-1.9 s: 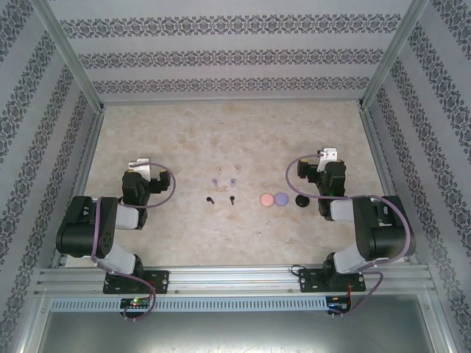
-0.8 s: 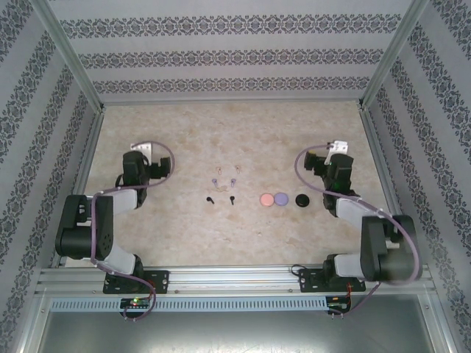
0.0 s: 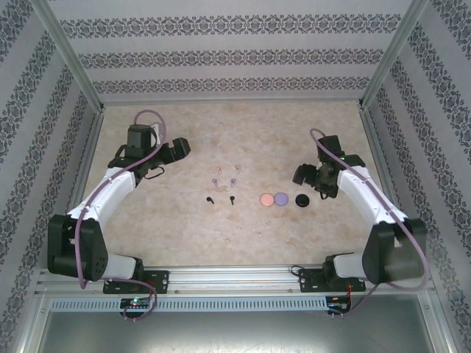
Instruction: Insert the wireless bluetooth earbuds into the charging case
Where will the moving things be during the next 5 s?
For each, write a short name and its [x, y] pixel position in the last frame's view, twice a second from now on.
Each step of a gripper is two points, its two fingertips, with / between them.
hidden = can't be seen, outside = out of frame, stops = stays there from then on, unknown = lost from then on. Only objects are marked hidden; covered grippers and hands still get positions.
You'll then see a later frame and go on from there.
black charging case: [302, 200] [302, 200] [302, 200] [302, 200] [302, 197] [280, 179] [261, 166] [252, 161] [244, 156] stops
robot's left gripper: [165, 154]/[187, 146] [186, 156]/[209, 152] [194, 155]/[218, 153] [197, 156]/[221, 155] [192, 159]/[216, 154] [199, 167]/[219, 164] [221, 165]/[237, 164] [229, 162]/[240, 161] [233, 155]/[242, 154] stops
robot's right gripper: [300, 181]/[322, 190] [295, 200]/[314, 205] [296, 199]/[313, 204] [296, 197]/[309, 201] [298, 197]/[309, 201] [278, 174]/[287, 180] [245, 156]/[252, 164] [240, 148]/[245, 157] stops

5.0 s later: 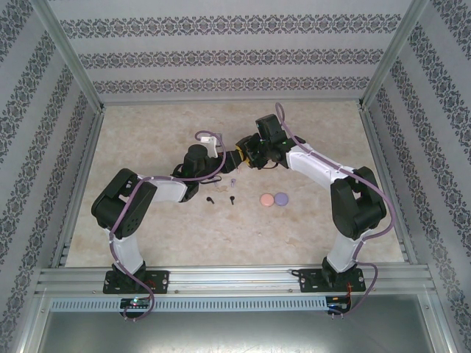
black charging case: [242, 155] [241, 155] [243, 148] [244, 143] [244, 145] [244, 142] [244, 141] [245, 142] [245, 143] [246, 143] [249, 145]
robot's left gripper: [237, 155]/[242, 154] [239, 156]/[241, 155] [241, 146]/[243, 146] [243, 143]/[245, 143] [244, 145]/[245, 146] [244, 141]/[245, 142] [244, 141]/[245, 142] [244, 141]/[245, 142] [245, 142]/[246, 143] [246, 143]/[247, 144] [241, 147]/[249, 150]
robot's right gripper: [239, 149]/[244, 158] [238, 146]/[246, 160] [269, 133]/[281, 146] [261, 150]/[271, 152] [248, 146]/[256, 147] [257, 151]/[265, 154] [256, 149]/[262, 150] [250, 145]/[256, 146] stops

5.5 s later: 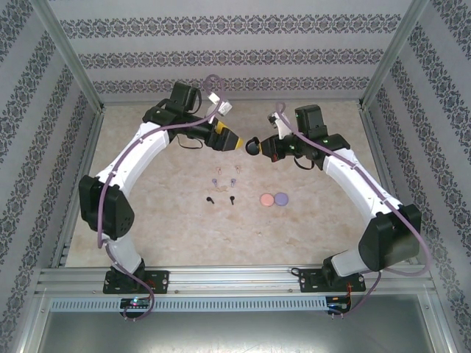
black charging case: [252, 147] [244, 158] [240, 159] [240, 159] [227, 150] [212, 139] [193, 127] [172, 115] [168, 113] stops
robot's left gripper: [232, 135]/[241, 144] [231, 154]/[238, 160] [237, 161]/[241, 166] [239, 163]/[240, 165] [236, 166]/[237, 167] [213, 146]/[215, 148] [188, 130]/[192, 131] [169, 118]/[174, 119] stops
robot's right gripper: [259, 148]/[260, 147] [250, 159]/[250, 159] [246, 158]/[246, 158] [246, 158]/[246, 158] [245, 157]/[256, 149] [244, 172]/[262, 167] [218, 198]/[232, 193] [206, 199]/[217, 194] [205, 201]/[214, 196] stops

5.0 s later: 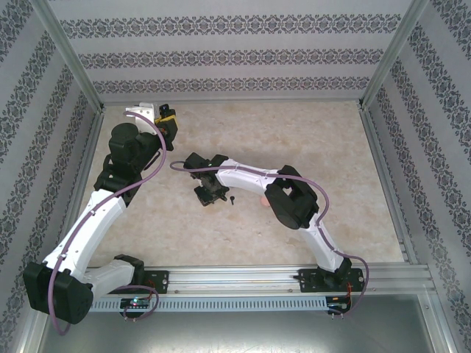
black charging case: [167, 113] [168, 113] [169, 113] [182, 127] [210, 143] [231, 146] [237, 143] stops
robot's left gripper: [169, 117]/[173, 117] [169, 117]/[173, 117] [170, 118]/[175, 118] [182, 127]/[186, 128] [213, 149]/[216, 152] [235, 151]/[237, 155] [240, 145]/[243, 150] stops
robot's right gripper: [207, 201]/[214, 197] [208, 200]/[212, 197] [210, 198]/[213, 197] [233, 170]/[236, 169] [255, 136]/[259, 136] [253, 136]/[256, 135] [243, 139]/[246, 138] [239, 141]/[242, 140] [236, 141]/[239, 139] stops

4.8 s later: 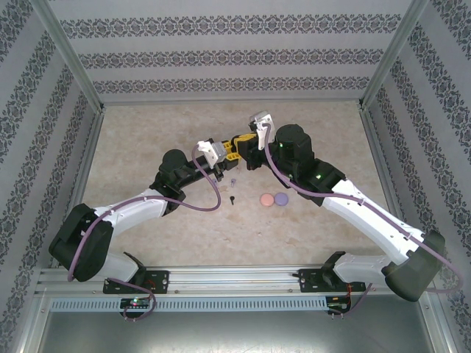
black charging case: [238, 143] [238, 144] [237, 142] [225, 134] [202, 126] [191, 123] [185, 121] [182, 121] [183, 121] [186, 123] [194, 129]
black earbud: hidden hidden hidden [224, 135] [204, 128] [192, 125] [186, 123] [184, 123] [184, 124] [187, 125] [196, 131]
robot's left gripper: [240, 146]/[243, 151] [240, 147]/[242, 152] [239, 144]/[241, 148] [229, 139]/[233, 143] [202, 128]/[206, 131] [191, 124]/[195, 127] [187, 124]/[191, 127] [184, 123]/[188, 126] [184, 124]/[188, 126] [185, 124]/[190, 127] [194, 130]/[198, 134]
robot's right gripper: [238, 141]/[239, 140] [233, 146]/[237, 144] [234, 136]/[251, 130] [263, 141]/[280, 143] [242, 187]/[256, 189] [229, 196]/[240, 195] [229, 195]/[237, 195] [229, 198]/[237, 197] [229, 199]/[235, 198] [232, 197]/[236, 197] [242, 163]/[245, 163]

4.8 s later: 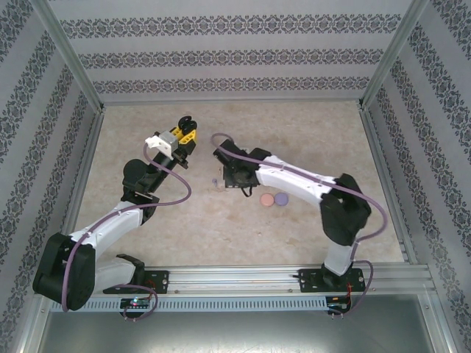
black charging case: [188, 124] [204, 135] [223, 140] [232, 141] [233, 141] [234, 141] [234, 142] [234, 142] [236, 142] [238, 145] [241, 150]
black earbud: [189, 126] [206, 138] [224, 143] hidden hidden hidden hidden hidden hidden [236, 145] hidden
robot's left gripper: [189, 127]/[194, 130] [204, 138]/[207, 141] [228, 145]/[230, 150] [236, 145]/[238, 149] [237, 145]/[239, 149] [236, 145]/[239, 149] [236, 145]/[239, 150] [237, 146]/[239, 150] [238, 146]/[240, 151] [239, 148]/[241, 152] [241, 151]/[243, 156]
robot's right gripper: [235, 180]/[238, 180] [251, 142]/[255, 143] [250, 128]/[254, 128] [240, 135]/[244, 134] [237, 136]/[241, 135] [236, 137]/[240, 136] [235, 140]/[238, 139] [233, 142]/[241, 140] [230, 137]/[247, 134] [249, 116]/[255, 117] [233, 134]/[234, 134]

